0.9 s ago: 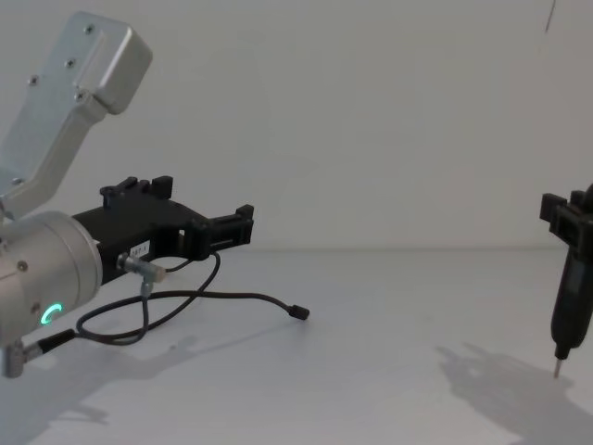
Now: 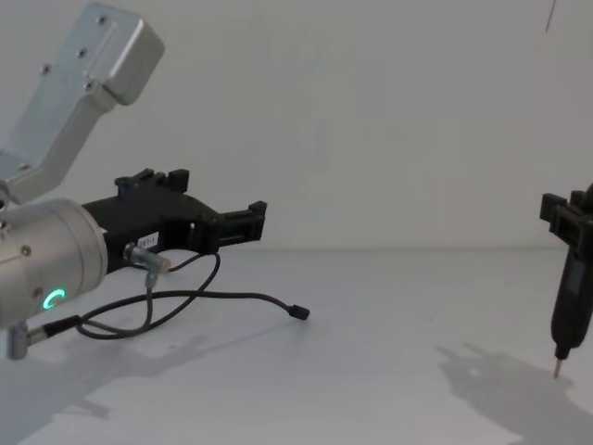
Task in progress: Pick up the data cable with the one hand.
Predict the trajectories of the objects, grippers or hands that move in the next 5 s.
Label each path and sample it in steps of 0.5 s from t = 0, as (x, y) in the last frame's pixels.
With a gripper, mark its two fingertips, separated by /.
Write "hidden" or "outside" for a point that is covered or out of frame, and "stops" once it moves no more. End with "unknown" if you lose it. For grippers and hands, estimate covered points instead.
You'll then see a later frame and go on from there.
black data cable: (183, 297) (183, 297) (183, 297) (182, 300) (178, 300) (177, 296) (190, 291) (191, 288) (191, 284) (190, 282) (188, 281)
black test pen: (576, 286) (576, 286) (576, 286) (576, 286) (576, 286) (576, 286) (576, 286) (565, 259) (553, 231) (520, 190) (477, 149)
robot's left gripper: (192, 170)/(266, 206) (231, 171)/(292, 216) (235, 206)/(276, 261) (217, 248)/(242, 307) (217, 275)/(231, 315) (216, 292)/(221, 305) (226, 281)/(227, 285) (244, 260)/(245, 264) (229, 252)/(229, 256) (222, 248)/(222, 252) (220, 246)/(220, 251)
robot's right gripper: (547, 210)/(569, 207) (546, 210)/(569, 207) (547, 210)/(569, 207) (546, 210)/(569, 207) (547, 210)/(569, 207) (547, 210)/(569, 207) (547, 210)/(569, 207) (546, 210)/(568, 207) (534, 176)/(555, 176) (508, 115)/(528, 121) (471, 66)/(488, 78)

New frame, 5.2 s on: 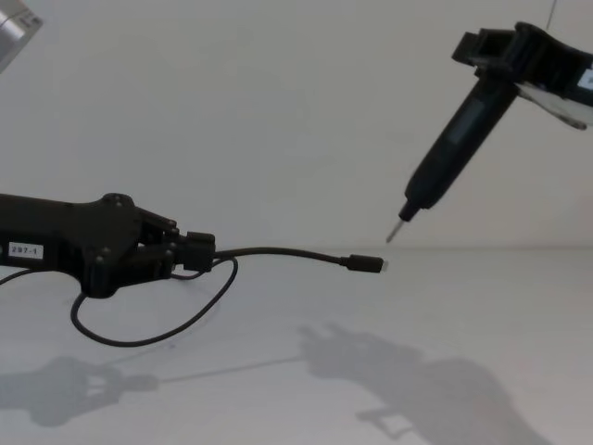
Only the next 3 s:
black test pen: (461, 135) (442, 126) (443, 150) (450, 160) (457, 164) (450, 167) (447, 175)
robot's right gripper: (460, 50)/(477, 64) (443, 43)/(459, 56) (439, 68)/(455, 80) (449, 87)/(464, 98) (454, 90)/(469, 101) (444, 89)/(459, 101) (440, 100)/(454, 112)

